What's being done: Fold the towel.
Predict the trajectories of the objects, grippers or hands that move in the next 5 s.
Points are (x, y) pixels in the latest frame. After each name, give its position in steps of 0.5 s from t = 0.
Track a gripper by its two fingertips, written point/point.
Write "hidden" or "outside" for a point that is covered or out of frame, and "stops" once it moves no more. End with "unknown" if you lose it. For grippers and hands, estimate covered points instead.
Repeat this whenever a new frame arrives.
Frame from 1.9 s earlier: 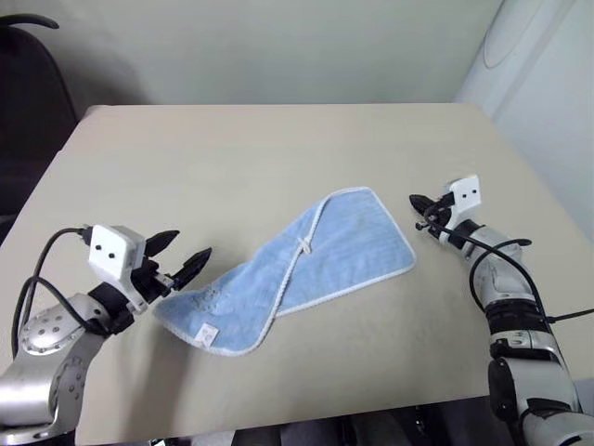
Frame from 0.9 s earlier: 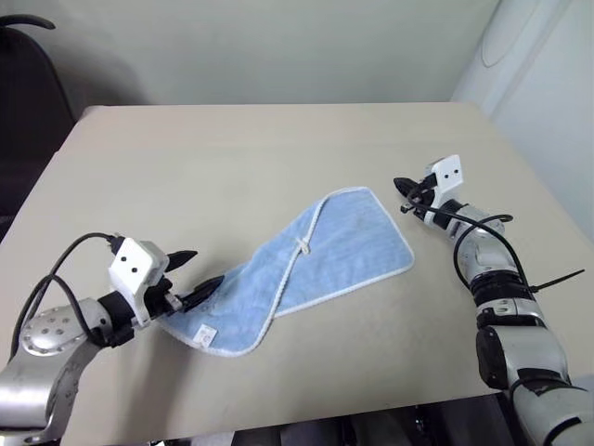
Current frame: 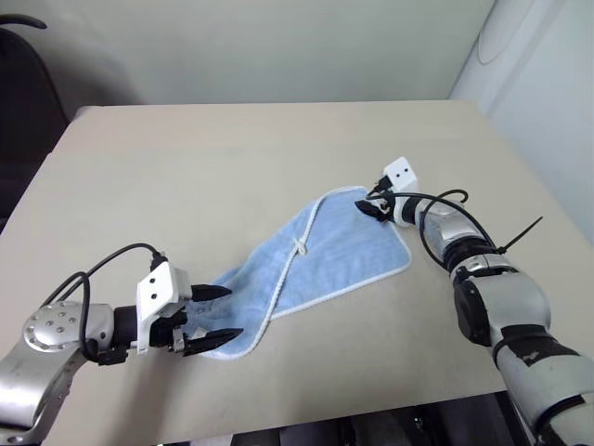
left gripper: (232, 292)/(244, 330) (232, 298)/(242, 337) (229, 299)/(241, 338) (227, 302)/(239, 340) (229, 302)/(241, 340) (226, 311)/(238, 351) (232, 320)/(237, 370) (235, 318)/(239, 348) (231, 295)/(237, 301) (236, 313)/(241, 320) (241, 329)/(246, 337)
right gripper: (355, 203)/(370, 192) (351, 199)/(365, 190) (356, 194)/(362, 190) (352, 198)/(357, 194) (354, 197)/(358, 193) (366, 194)/(369, 190) (362, 197)/(365, 193) (358, 200)/(361, 196) (356, 202)/(359, 198) (361, 202)/(364, 199) (365, 204)/(368, 202)

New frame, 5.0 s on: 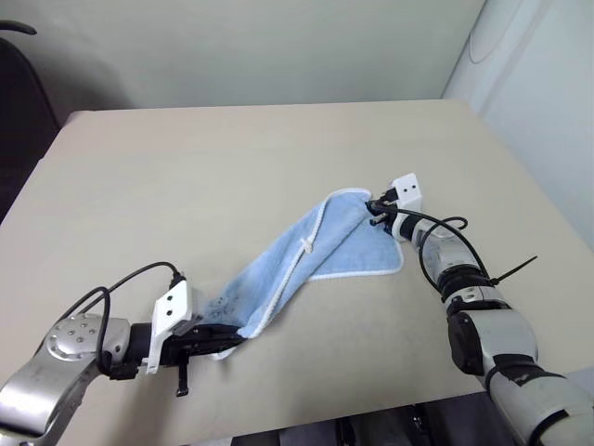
light blue towel: (297, 267) (297, 267) (293, 268) (268, 213) (272, 202) (286, 231) (284, 256) (282, 249) (264, 133) (269, 242) (274, 248)
left gripper: (241, 329)/(246, 337) (248, 329)/(251, 343) (237, 287)/(241, 294) (166, 162)/(169, 167) (158, 162)/(161, 167) (179, 220)/(182, 226) (166, 244)/(169, 250) (164, 242)/(166, 247) (103, 85)/(106, 92) (148, 236)/(150, 242) (159, 253)/(162, 259)
right gripper: (365, 204)/(368, 202) (365, 206)/(368, 203) (365, 206)/(368, 203) (375, 181)/(378, 178) (395, 172)/(398, 169) (407, 193)/(409, 190) (405, 214)/(407, 211) (405, 208)/(407, 205) (425, 106)/(428, 102) (409, 216)/(412, 213) (393, 205)/(396, 202)

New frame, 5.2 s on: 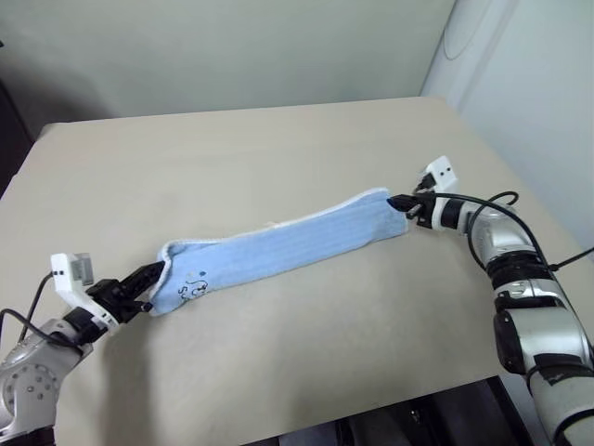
light blue towel: (277, 250) (276, 255) (275, 255) (271, 255) (266, 255) (261, 256) (284, 248) (322, 234) (291, 248) stops
left gripper: (163, 260)/(166, 266) (156, 267)/(159, 273) (129, 250)/(136, 259) (193, 247)/(215, 257) (199, 248)/(221, 259) (204, 250)/(226, 260) (208, 252)/(231, 261) (216, 251)/(239, 261) (221, 253)/(242, 262) (217, 250)/(233, 256) (211, 249)/(216, 249)
right gripper: (386, 201)/(389, 197) (390, 209)/(393, 206) (415, 203)/(415, 198) (411, 233)/(399, 218) (390, 228)/(383, 217) (369, 222)/(366, 217) (382, 206)/(384, 203) (394, 185)/(396, 182) (316, 244)/(325, 236) (319, 244)/(323, 232) (327, 224)/(330, 222)

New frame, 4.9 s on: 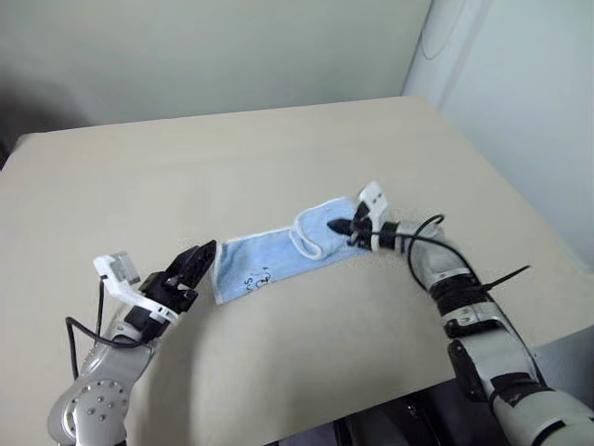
light blue towel: (292, 248) (294, 247) (307, 246) (300, 244) (285, 242) (292, 232) (311, 239) stops
left gripper: (212, 242)/(216, 242) (209, 278)/(213, 281) (241, 263)/(245, 267) (231, 255)/(235, 258) (210, 250)/(213, 254) (258, 205)/(261, 209) (344, 246)/(347, 250) (340, 246)/(342, 249) (334, 236)/(347, 251) (316, 197)/(319, 200) (248, 218)/(250, 222)
right gripper: (327, 225)/(329, 222) (329, 223)/(331, 220) (327, 194)/(329, 191) (331, 188)/(334, 185) (336, 183)/(339, 180) (342, 184)/(344, 181) (370, 172)/(373, 169) (374, 174)/(377, 171) (373, 177)/(376, 175) (369, 184)/(372, 180) (342, 228)/(345, 211)

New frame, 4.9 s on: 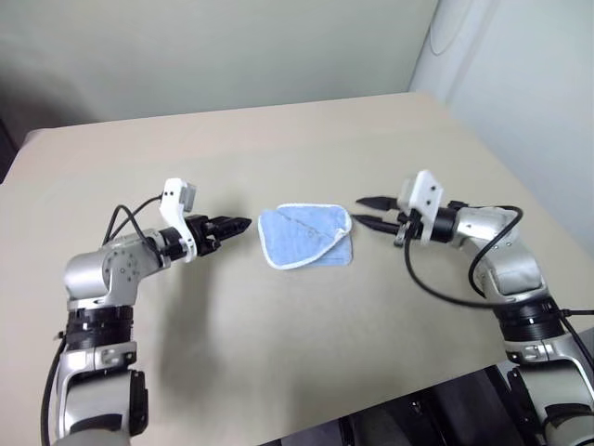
light blue towel: (308, 236) (308, 236) (308, 236) (310, 235) (314, 224) (314, 226) (314, 228) (314, 234) (312, 230) (316, 229) (306, 229)
left gripper: (250, 218)/(251, 222) (242, 218)/(244, 222) (244, 218)/(245, 222) (246, 219)/(248, 223) (254, 220)/(255, 224) (266, 218)/(268, 222) (274, 190)/(286, 195) (306, 225)/(309, 228) (259, 177)/(261, 180) (238, 215)/(239, 217) (241, 215)/(243, 217)
right gripper: (351, 216)/(355, 201) (304, 278)/(303, 252) (297, 264)/(297, 248) (299, 237)/(303, 230) (319, 196)/(322, 193) (319, 197)/(324, 194) (326, 182)/(338, 169) (319, 229)/(323, 226) (335, 203)/(341, 198) (343, 218)/(348, 216) (314, 230)/(318, 227)

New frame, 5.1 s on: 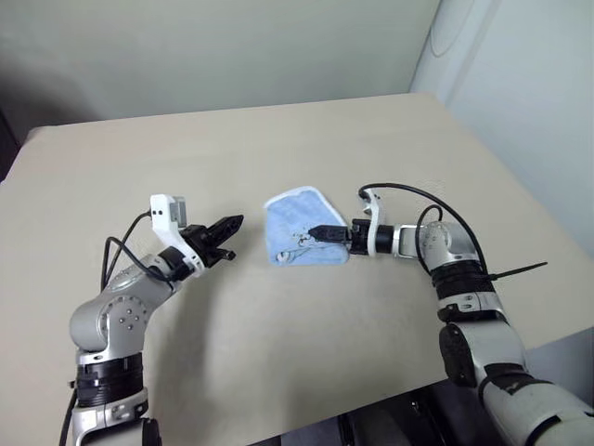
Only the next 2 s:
light blue towel: (304, 229) (341, 206) (455, 152) (462, 195) (465, 202)
left gripper: (241, 215)/(243, 217) (242, 218)/(244, 221) (249, 218)/(250, 221) (257, 219)/(259, 223) (236, 217)/(238, 220)
right gripper: (308, 232)/(312, 230) (355, 206)/(359, 204) (467, 157)/(471, 154) (466, 197)/(471, 193) (484, 180)/(491, 174)

